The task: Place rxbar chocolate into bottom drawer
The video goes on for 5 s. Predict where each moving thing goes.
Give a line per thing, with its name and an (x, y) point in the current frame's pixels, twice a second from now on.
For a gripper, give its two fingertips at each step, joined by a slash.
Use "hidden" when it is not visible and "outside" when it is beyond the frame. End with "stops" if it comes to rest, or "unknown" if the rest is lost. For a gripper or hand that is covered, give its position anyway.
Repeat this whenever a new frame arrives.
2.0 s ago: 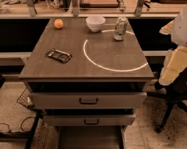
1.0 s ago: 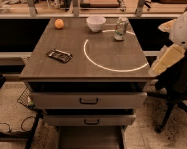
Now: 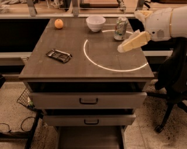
white gripper with yellow padded fingers: (120, 49)/(135, 13) (114, 51)/(130, 15) (102, 54)/(119, 19) (89, 57)/(107, 24) (76, 60)/(94, 29) (65, 63)/(84, 33) (60, 65)/(80, 36) (56, 66)/(75, 38) (53, 67)/(72, 40) (52, 68)/(68, 44) (51, 67)/(63, 48)

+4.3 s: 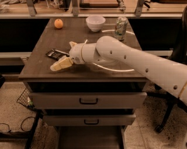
black rxbar chocolate bar: (59, 56) (57, 57) (54, 58) (52, 59) stops
white gripper with yellow padded fingers: (52, 69)/(70, 42) (51, 67)/(65, 47) (50, 66)/(60, 51) (50, 64)/(56, 54) stops

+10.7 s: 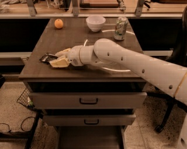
white gripper with yellow padded fingers: (50, 63)/(56, 55) (50, 63)/(56, 55) (50, 63)/(56, 55) (50, 63)/(56, 55) (50, 63)/(56, 55) (50, 63)/(56, 55) (50, 63)/(56, 55) (50, 63)/(57, 53) (50, 63)/(59, 52) stops

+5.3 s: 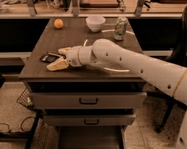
black rxbar chocolate bar: (53, 58) (51, 58) (51, 58) (51, 56) (52, 48) (52, 32) (58, 32) (70, 45) (98, 74) (100, 80) (98, 84)
white gripper with yellow padded fingers: (48, 68)/(59, 51) (48, 63)/(56, 53) (49, 62)/(55, 54) (49, 59)/(55, 51) (50, 51)/(55, 43) (51, 35)/(56, 27) (56, 35)/(63, 24) (67, 50)/(78, 35) (96, 82)/(107, 66) (97, 90)/(107, 74) (96, 93)/(105, 78)

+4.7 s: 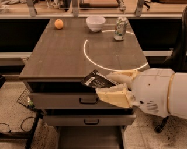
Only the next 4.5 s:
black rxbar chocolate bar: (100, 82) (98, 88) (96, 102) (89, 117) (82, 126) (79, 130) (79, 129) (83, 135) (84, 140) (85, 143)
white gripper with yellow padded fingers: (97, 92)/(108, 76) (96, 97)/(105, 84) (94, 110)/(102, 99) (87, 124)/(95, 114) (80, 134)/(87, 123) (77, 138)/(83, 127) (77, 136)/(83, 125) (80, 141)/(85, 131) (83, 145)/(86, 136) (83, 148)/(87, 139)

